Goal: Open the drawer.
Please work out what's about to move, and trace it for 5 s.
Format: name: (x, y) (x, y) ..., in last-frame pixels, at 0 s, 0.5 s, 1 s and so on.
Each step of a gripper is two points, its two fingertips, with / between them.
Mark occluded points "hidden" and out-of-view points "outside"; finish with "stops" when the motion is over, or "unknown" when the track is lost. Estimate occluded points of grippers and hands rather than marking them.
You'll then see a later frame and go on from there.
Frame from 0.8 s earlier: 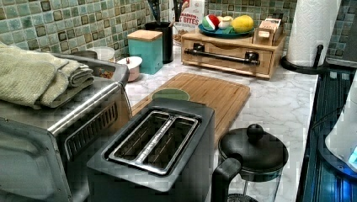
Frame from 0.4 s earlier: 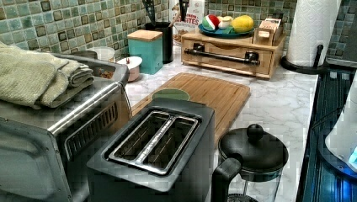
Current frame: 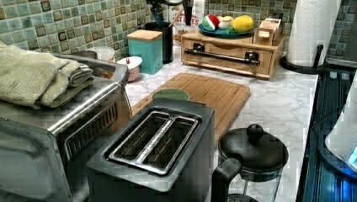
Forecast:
black robot gripper: (161, 27)/(189, 25) (171, 39)/(189, 32) (181, 41)/(196, 33) (192, 42)/(202, 33) (196, 46)/(206, 36) (200, 49)/(210, 39) (204, 53)/(214, 43) (207, 60)/(217, 49) (210, 66)/(220, 55) (209, 71)/(220, 60) (205, 74)/(217, 63)

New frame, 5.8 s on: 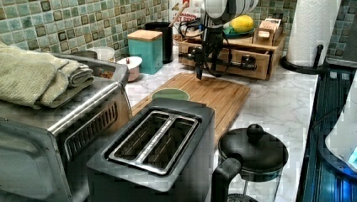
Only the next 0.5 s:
wooden drawer with black handle: (227, 54) (217, 63)
black robot gripper: (199, 79)/(213, 69) (190, 93)/(202, 80)

